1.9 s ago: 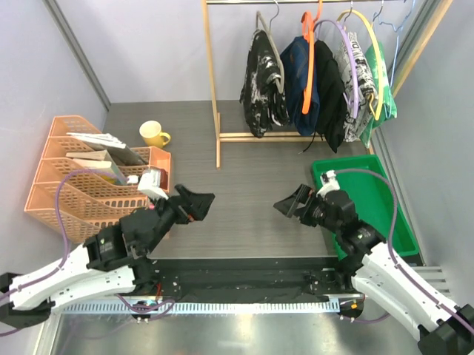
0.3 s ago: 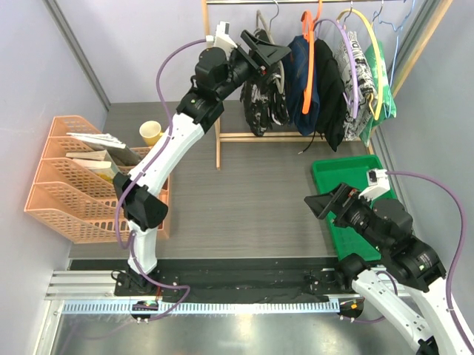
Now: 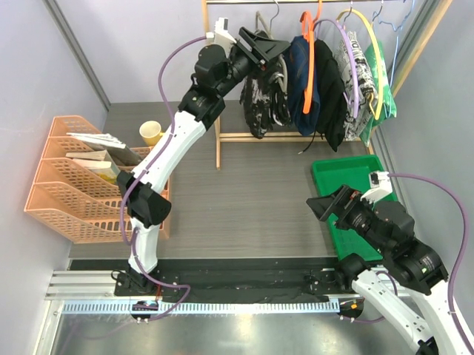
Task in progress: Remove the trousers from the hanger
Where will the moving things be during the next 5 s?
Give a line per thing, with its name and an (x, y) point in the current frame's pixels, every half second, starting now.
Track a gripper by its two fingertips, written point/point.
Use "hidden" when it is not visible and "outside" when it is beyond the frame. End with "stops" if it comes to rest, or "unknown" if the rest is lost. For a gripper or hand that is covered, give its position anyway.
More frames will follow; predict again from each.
black and white patterned trousers: (265, 86) (264, 86) (268, 80) (264, 69) (260, 59) (261, 59) (261, 59) (261, 57) (264, 52) (264, 54) (257, 85)
grey hanger with metal hook: (273, 50) (272, 50) (274, 47) (274, 47) (274, 46) (274, 47) (273, 47) (273, 47) (277, 45) (276, 50) (260, 78)
robot's left gripper: (281, 53)/(286, 42) (274, 44)/(277, 38) (276, 42)/(278, 35) (279, 41)/(280, 34) (283, 42)/(284, 41) (280, 43)/(280, 42) (280, 43)/(281, 42) (280, 43)/(281, 43) (284, 41)/(284, 40) (282, 44)/(282, 44) (269, 78)/(269, 77)

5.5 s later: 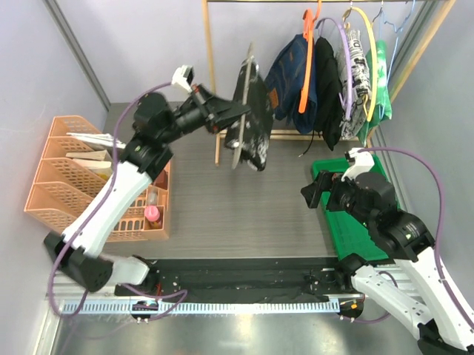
black and white patterned trousers: (250, 115) (177, 144) (174, 157) (183, 161) (197, 156) (196, 155) (195, 154) (195, 154) (194, 151) (191, 147) (187, 149)
grey hanger with metal hook: (244, 105) (181, 133) (167, 145) (179, 146) (184, 144) (186, 142) (185, 140) (186, 140) (185, 138) (183, 136) (180, 139)
robot's left gripper: (247, 107)/(247, 106) (177, 137)/(177, 136) (174, 145)/(174, 144) (184, 142)/(184, 141) (189, 140)/(189, 139) (192, 139)/(192, 138) (191, 138)/(191, 136) (191, 137)/(191, 136) (191, 137)/(190, 136) (189, 135)/(189, 134) (185, 140)/(185, 139)
robot's right gripper: (302, 190)/(328, 189) (263, 187)/(287, 177) (196, 200)/(216, 174) (189, 195)/(208, 169) (193, 182)/(209, 166) (197, 186)/(214, 167) (200, 189)/(217, 170) (193, 184)/(214, 164) (197, 172)/(211, 160) (191, 162)/(200, 155) (197, 157)/(198, 156)

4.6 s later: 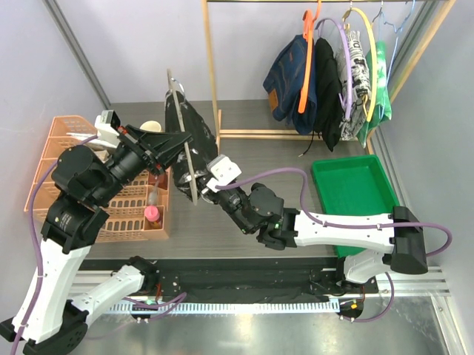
black and white patterned trousers: (190, 146) (186, 150) (192, 154) (206, 123) (203, 104) (192, 96) (250, 87) (281, 160) (302, 183) (336, 178) (389, 184)
grey hanger with metal hook: (182, 136) (179, 140) (178, 143) (183, 142) (185, 146) (184, 153) (204, 181) (201, 183) stops
robot's left gripper: (189, 135)/(189, 134) (184, 141)/(184, 140) (186, 147)/(186, 146) (182, 154)/(182, 153) (188, 163)/(188, 162) (183, 166)/(183, 165) (199, 183)/(200, 183) (190, 181)/(191, 181) stops
robot's right gripper: (193, 160)/(198, 156) (196, 157)/(198, 156) (201, 144)/(202, 143) (220, 90)/(223, 89) (219, 58)/(222, 58) (208, 50)/(210, 50) (283, 13)/(286, 13) (282, 122)/(284, 121) (313, 151)/(316, 151) (370, 139)/(372, 140) (419, 146)/(421, 147)

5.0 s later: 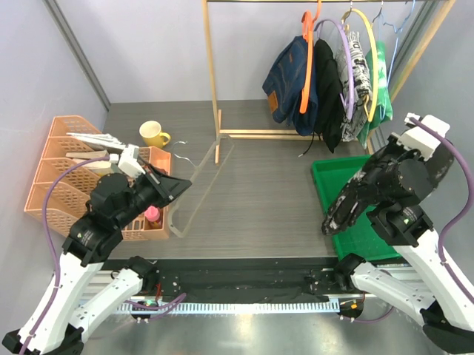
black and white patterned trousers: (389, 183) (396, 191) (364, 207) (357, 205) stops
grey hanger with metal hook: (200, 184) (203, 183) (207, 186) (209, 186) (208, 184) (192, 176) (183, 175) (174, 174) (184, 188) (201, 208) (227, 224)
robot's left gripper: (190, 181)/(190, 181) (192, 181)/(192, 181) (196, 183)/(197, 183) (198, 184)/(198, 184) (198, 181)/(199, 181) (184, 172)/(184, 172) (166, 173)/(167, 172) (163, 172)/(164, 172) (164, 173)/(165, 172) (164, 179)/(180, 172) (184, 188)/(200, 183)
robot's right gripper: (419, 146)/(421, 147) (410, 160)/(412, 161) (379, 176)/(380, 177) (343, 183)/(366, 198) (316, 167)/(342, 178) (228, 237)/(252, 224) (182, 243)/(205, 220) (154, 214)/(169, 199) (159, 208)/(162, 206) (190, 214)/(192, 212) (232, 218)/(233, 216)

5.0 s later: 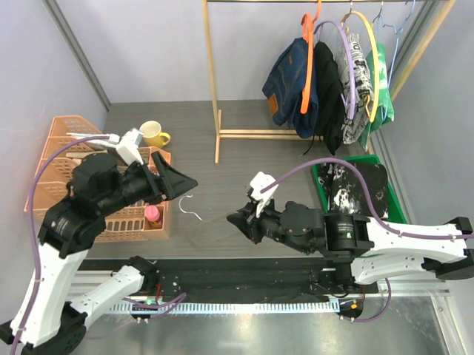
grey hanger with metal hook: (226, 224) (233, 222) (237, 220) (241, 222) (251, 220) (266, 183) (247, 129) (234, 85) (246, 61) (243, 56) (237, 59)
robot's left gripper: (182, 185)/(197, 181) (190, 212)/(206, 199) (199, 209)/(206, 202) (201, 212)/(201, 211) (182, 212)/(202, 191) (167, 207)/(177, 199) (166, 207)/(181, 208) (159, 209)/(177, 212) (160, 205)/(181, 207) stops
robot's right gripper: (228, 216)/(230, 215) (240, 216)/(242, 215) (240, 215)/(241, 214) (233, 225)/(234, 223) (245, 223)/(246, 221) (269, 181)/(270, 180) (243, 116)/(245, 116) (234, 90)/(236, 90) (245, 69)/(247, 68) (241, 61)/(243, 60) (234, 68)/(235, 67)

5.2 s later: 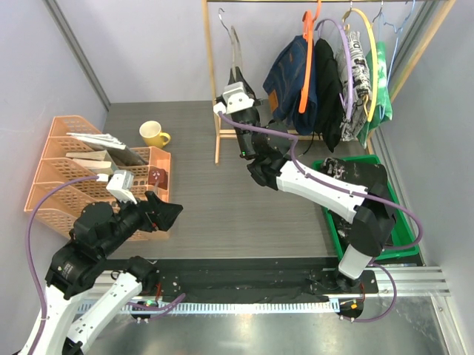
grey hanger with metal hook: (236, 61) (234, 52) (245, 36) (245, 36) (240, 32) (229, 49) (245, 43) (250, 46) (245, 43) (240, 41) (235, 38)
robot's left gripper: (160, 203)/(182, 205) (162, 201)/(183, 203) (162, 201)/(184, 203) (163, 200)/(185, 202) (163, 199)/(185, 201) (164, 198)/(186, 199) (165, 198)/(186, 199) (167, 197)/(188, 198) (172, 186)/(191, 185) (176, 156)/(189, 154) (244, 124)/(255, 119)
robot's right gripper: (233, 68)/(235, 67) (232, 60)/(234, 59) (242, 45)/(244, 44) (244, 47)/(246, 46) (240, 32)/(242, 32) (229, 59)/(231, 58) (241, 51)/(244, 50) (243, 50)/(245, 50) (221, 76)/(247, 68) (246, 123)/(279, 117) (278, 183)/(307, 181)

